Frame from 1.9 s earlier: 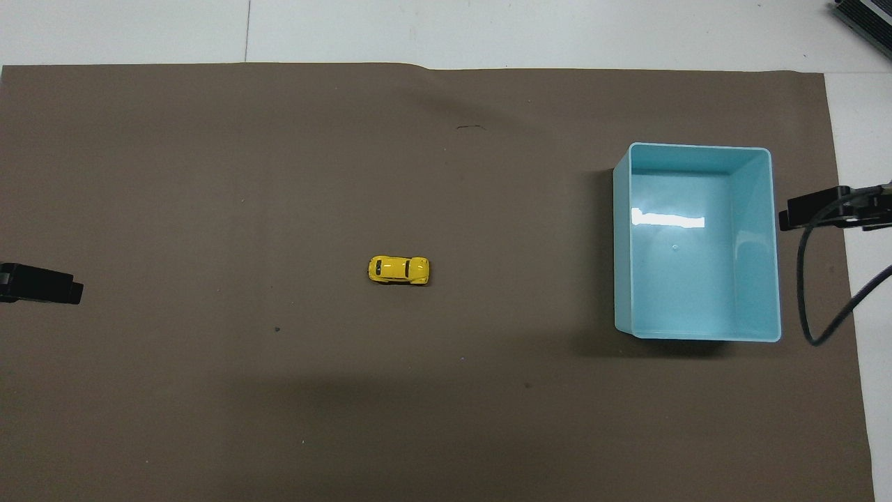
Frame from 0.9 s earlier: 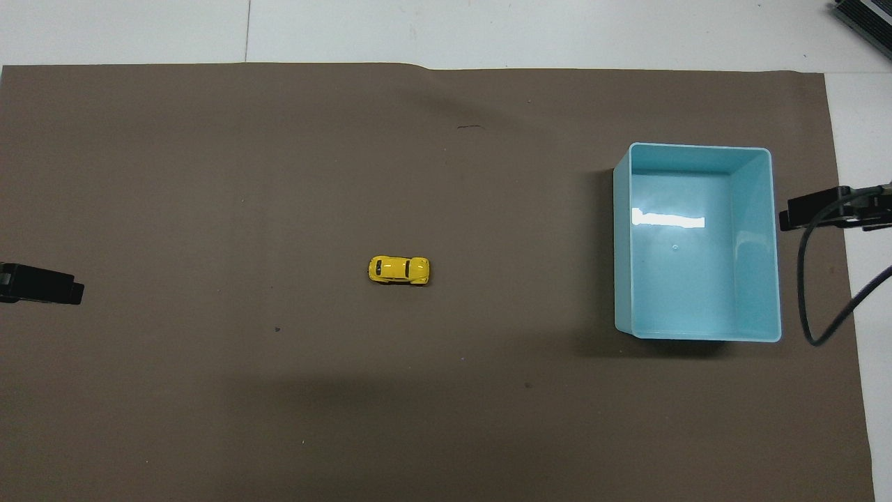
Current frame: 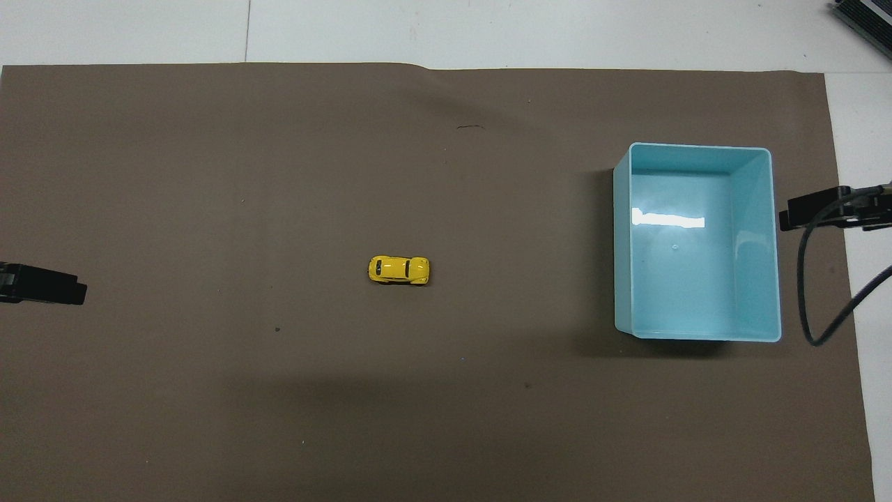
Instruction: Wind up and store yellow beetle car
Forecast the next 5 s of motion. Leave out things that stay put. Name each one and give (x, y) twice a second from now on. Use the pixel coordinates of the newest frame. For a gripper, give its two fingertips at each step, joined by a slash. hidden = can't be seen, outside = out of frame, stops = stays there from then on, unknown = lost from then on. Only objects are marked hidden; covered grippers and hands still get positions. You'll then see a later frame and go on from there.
robot's left gripper: (74, 293)/outside (76, 292)/outside (87, 281)/(4, 282) (162, 255)/(85, 274) (237, 232)/(178, 273) (313, 213)/(287, 271) (363, 220)/(361, 276) (391, 246)/(394, 295) stops

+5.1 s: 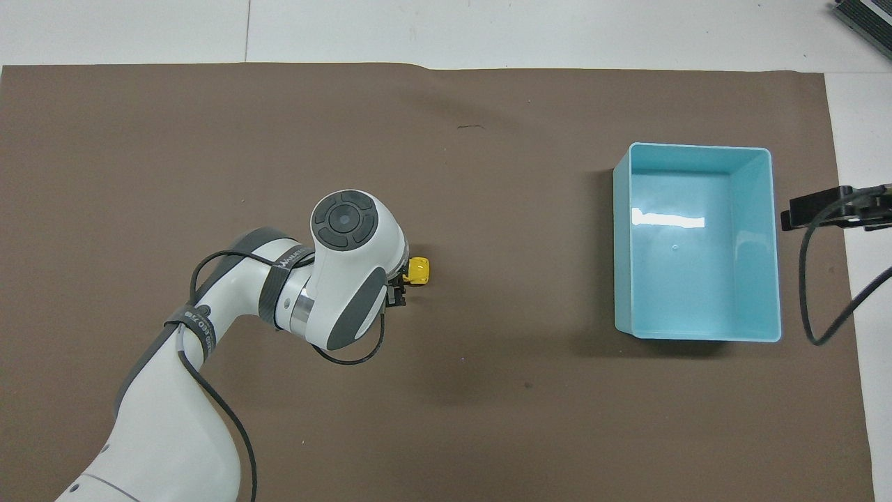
yellow beetle toy car: (399, 271) (399, 271) (398, 270) (376, 265) (349, 259) (335, 257) (344, 258) (431, 254) (543, 246) (580, 243) (584, 243)
robot's left gripper: (393, 250)/(398, 289) (393, 258)/(396, 278) (393, 257)/(395, 278) (368, 251)/(371, 272) (339, 247)/(343, 267) (324, 245)/(328, 265) (310, 234)/(317, 267) (299, 217)/(308, 266) (298, 208)/(306, 258) (292, 184)/(291, 239) (238, 172)/(225, 233)

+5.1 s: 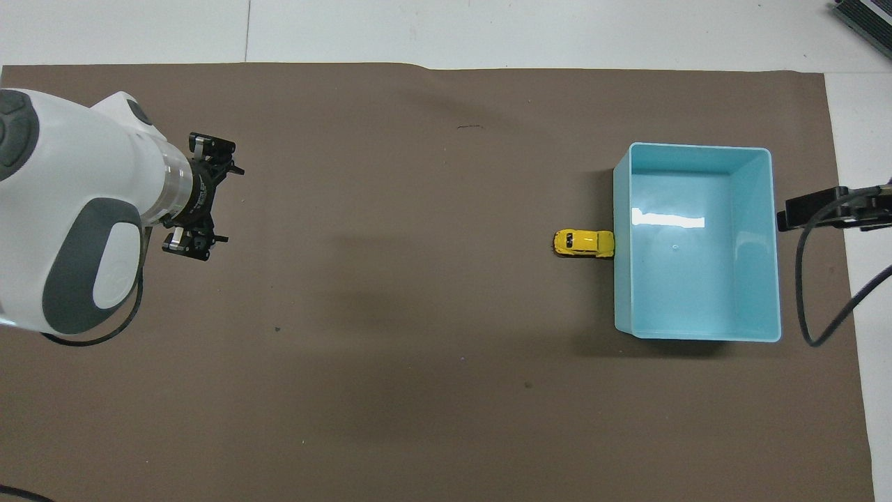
robot's left gripper: (233, 174)/(218, 235) (201, 191)/(167, 249) (191, 202)/(140, 248) (151, 224)/(84, 247) (101, 248)/(28, 248) (75, 258)/outside (77, 259)/outside (78, 251)/outside (79, 250)/outside (86, 246)/(5, 246) (85, 245)/(3, 246)
robot's right gripper: (862, 221)/(784, 221) (834, 216)/(760, 227) (825, 211)/(758, 239) (799, 203)/(744, 250) (781, 202)/(739, 261) (728, 200)/(705, 265) (696, 203)/(683, 266) (662, 203)/(654, 263) (643, 198)/(640, 256) (619, 195)/(616, 250) (609, 193)/(607, 246)

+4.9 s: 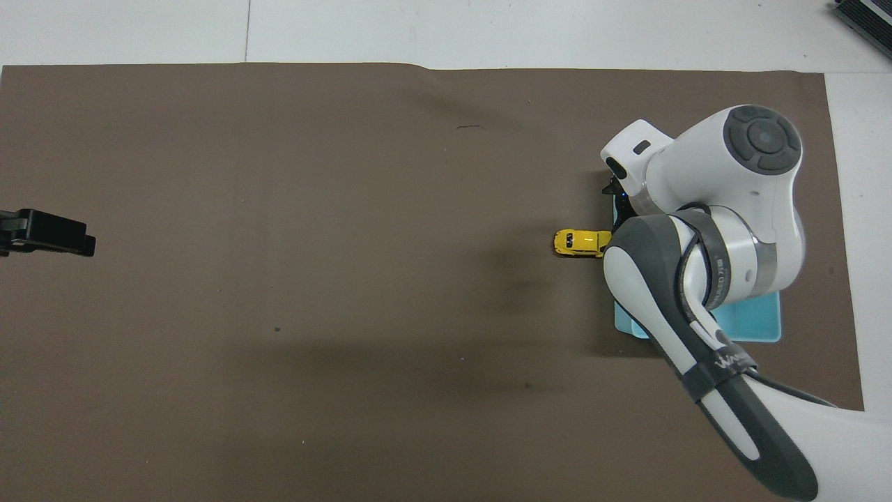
yellow beetle toy car: (584, 243) (584, 243) (584, 243) (584, 243) (584, 243) (584, 243) (583, 242) (576, 236) (571, 225) (573, 218) (640, 215)
robot's right gripper: (611, 194)/(609, 247) (600, 195)/(600, 247) (593, 203)/(594, 252) (586, 208)/(587, 255) (584, 210)/(585, 257) (578, 219)/(580, 257) (577, 226)/(578, 250) (572, 225)/(573, 247) (565, 211)/(565, 234) (571, 201)/(571, 227) (632, 200)/(632, 226)

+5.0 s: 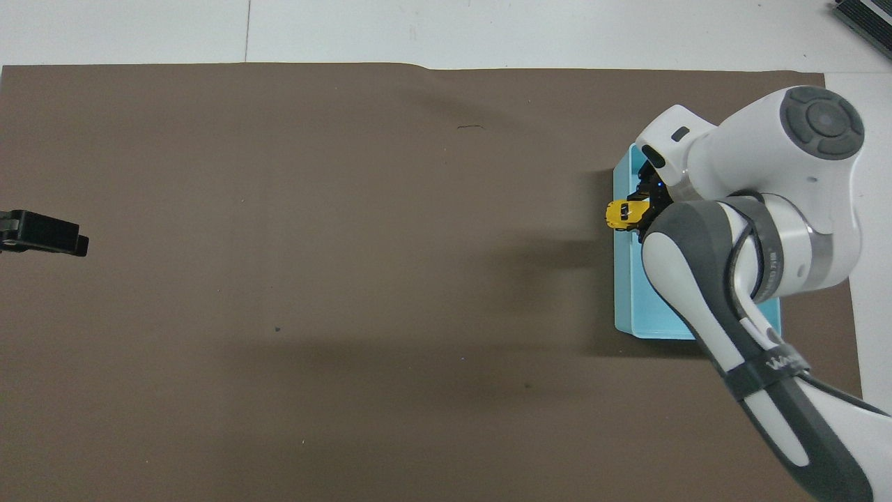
yellow beetle toy car: (640, 215) (669, 218) (680, 238) (688, 258) (683, 260) stops
robot's right gripper: (631, 200)/(631, 226) (677, 215)/(678, 241) (677, 237)/(678, 262) (680, 244)/(682, 268) (675, 246)/(677, 270) (675, 248)/(677, 271) (672, 250)/(675, 272) (674, 238)/(679, 284) (684, 218)/(689, 268) (706, 186)/(707, 242) (728, 167)/(722, 227)

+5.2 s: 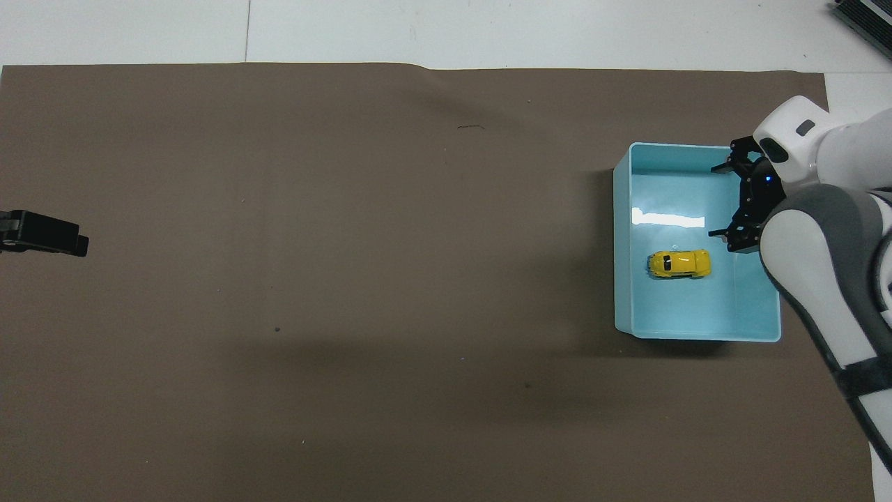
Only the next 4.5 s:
robot's right gripper: (738, 168)/(726, 230) (767, 171)/(741, 232) (804, 171)/(758, 222) (833, 202)/(774, 233) (849, 221)/(783, 238) (861, 238)/(790, 243) outside/(815, 246) outside/(822, 246) stops

